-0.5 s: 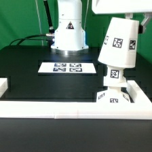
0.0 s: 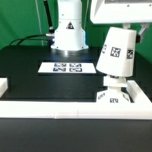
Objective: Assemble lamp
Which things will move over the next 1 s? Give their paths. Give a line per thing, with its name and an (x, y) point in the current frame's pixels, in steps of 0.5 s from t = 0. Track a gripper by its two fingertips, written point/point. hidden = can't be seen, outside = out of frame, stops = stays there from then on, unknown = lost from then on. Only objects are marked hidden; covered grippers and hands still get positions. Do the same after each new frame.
white lamp shade: (118, 53) (113, 66) (109, 66)
white lamp base: (114, 98) (111, 98) (107, 98)
gripper: (133, 42)/(135, 42) (127, 44)/(139, 44) (118, 39)/(148, 39)

